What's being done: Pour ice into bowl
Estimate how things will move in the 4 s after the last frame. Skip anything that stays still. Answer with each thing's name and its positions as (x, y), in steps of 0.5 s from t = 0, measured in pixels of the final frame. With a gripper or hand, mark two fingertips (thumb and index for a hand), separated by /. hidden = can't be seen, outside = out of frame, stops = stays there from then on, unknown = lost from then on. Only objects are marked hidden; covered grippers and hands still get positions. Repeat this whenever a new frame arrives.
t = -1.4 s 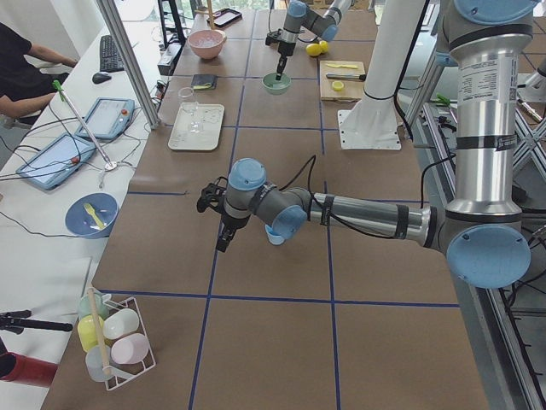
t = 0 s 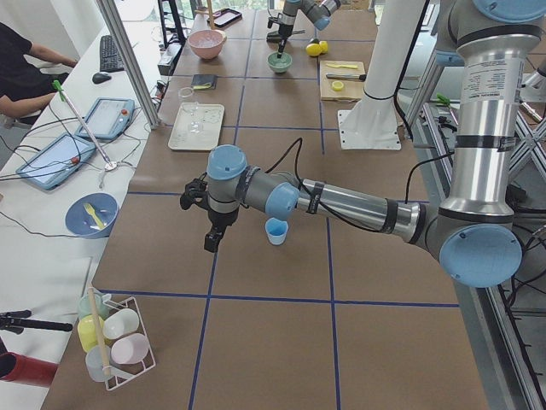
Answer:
person's hand: (76, 66)/(80, 67) (76, 66)/(80, 67) (76, 66)/(80, 67) (70, 68)/(75, 69) (62, 71)/(68, 72) stops
robot's left gripper: (214, 250)/(228, 226) (214, 249)/(228, 225) (220, 259)/(234, 234) (235, 280)/(248, 252) (251, 288)/(261, 259) (247, 285)/(259, 256) (239, 278)/(252, 250) (241, 281)/(253, 252) (246, 285)/(256, 256)
robot's right gripper: (280, 61)/(280, 61) (279, 56)/(281, 51) (276, 34)/(276, 29) (281, 17)/(280, 11) (282, 13)/(280, 7) (278, 11)/(276, 5) stops

